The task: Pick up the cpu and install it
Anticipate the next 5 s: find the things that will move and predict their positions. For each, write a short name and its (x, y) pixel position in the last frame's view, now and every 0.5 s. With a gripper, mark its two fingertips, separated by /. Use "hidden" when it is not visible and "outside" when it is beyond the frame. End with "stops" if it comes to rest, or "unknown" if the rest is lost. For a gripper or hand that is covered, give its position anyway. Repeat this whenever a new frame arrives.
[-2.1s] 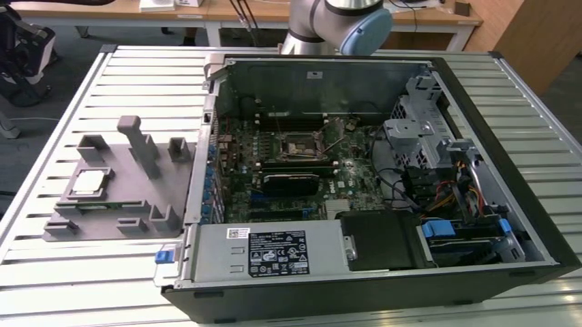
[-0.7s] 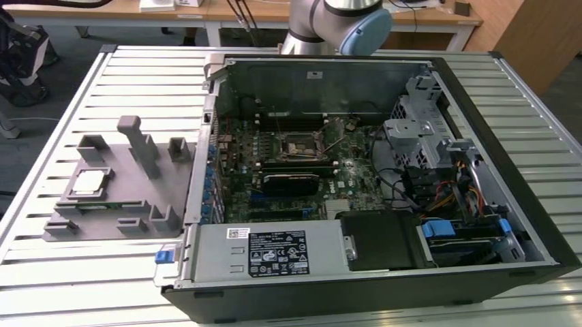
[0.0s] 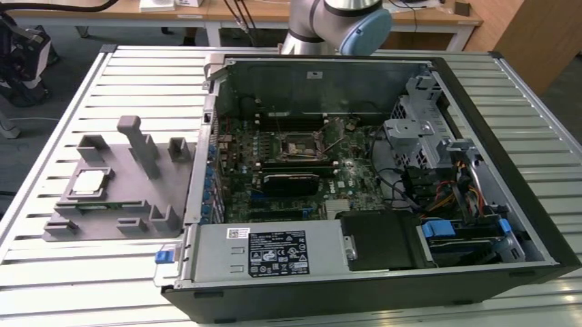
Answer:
gripper: (48, 109)/(43, 109) (49, 111)/(44, 111) (50, 112)/(45, 112) (51, 113)/(46, 113) (52, 115)/(47, 115) (53, 117)/(48, 117) (54, 119)/(49, 119) (57, 123)/(52, 123) (60, 127)/(55, 127) (60, 130)/(55, 130) (66, 131)/(51, 131)

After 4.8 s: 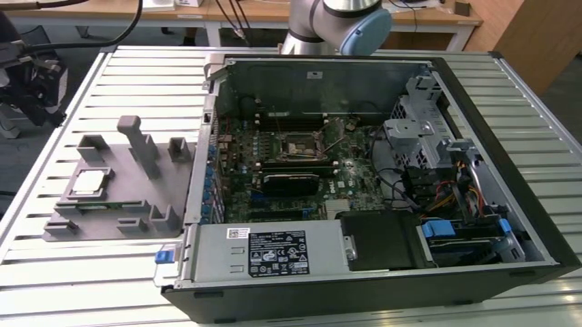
gripper: (63, 131)/(53, 131) (70, 131)/(46, 131) (75, 131)/(40, 131) (80, 130)/(34, 130) (82, 130)/(33, 130) (83, 132)/(34, 132) (85, 134)/(36, 134) (86, 136)/(38, 136) (87, 139)/(40, 139) (90, 142)/(43, 142) (92, 145)/(45, 145)

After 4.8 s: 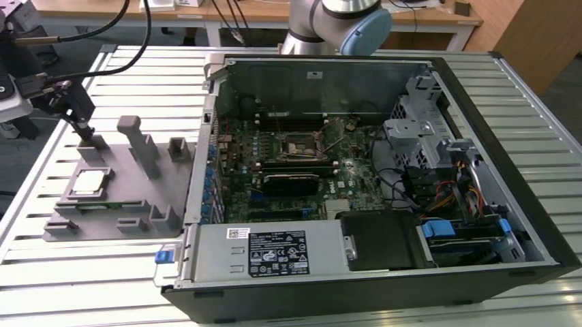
gripper: (91, 144)/(44, 144) (93, 146)/(46, 146) (94, 148)/(48, 148) (95, 150)/(49, 150) (97, 152)/(52, 153) (95, 155)/(50, 155) (93, 158)/(48, 158) (93, 159)/(49, 159) stops

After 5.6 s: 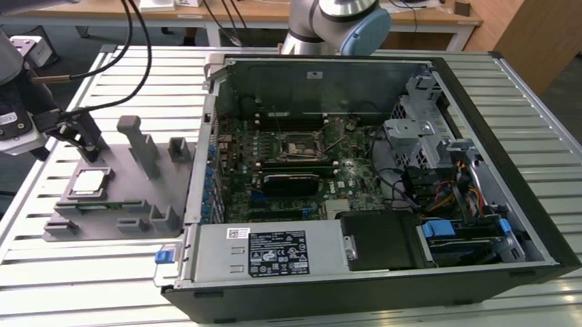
gripper: (97, 164)/(53, 164) (98, 166)/(56, 166) (100, 169)/(58, 169) (102, 172)/(61, 172) (101, 175)/(64, 175) (102, 177)/(66, 177) (103, 178)/(66, 178) (103, 178)/(66, 179) (104, 179)/(67, 179) stops

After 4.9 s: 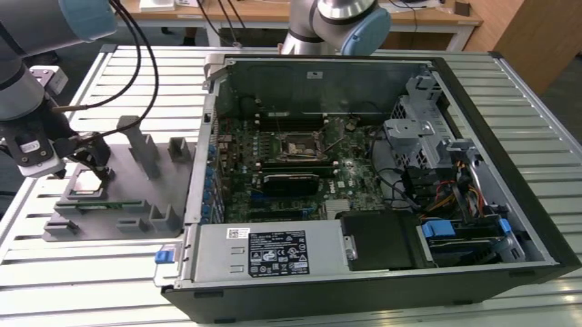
gripper: (106, 182)/(69, 182) (107, 183)/(71, 183) (109, 183)/(73, 183) (110, 185)/(74, 185) (110, 187)/(74, 187) (111, 187)/(75, 187) (111, 188)/(76, 189) (110, 189)/(79, 189) stops

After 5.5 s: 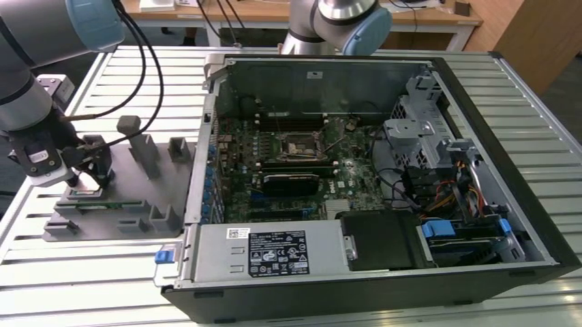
square silver CPU: (88, 181) (87, 178) (83, 173) (81, 172) (80, 170) (77, 168) (76, 167) (75, 166) (74, 164) stops
gripper: (107, 189)/(82, 190) (105, 187)/(80, 188) (103, 184)/(77, 184) (101, 182)/(75, 182) (100, 181)/(74, 181) (99, 179)/(73, 180) (98, 178)/(72, 178) (97, 176)/(70, 177) (95, 174)/(69, 174) stops

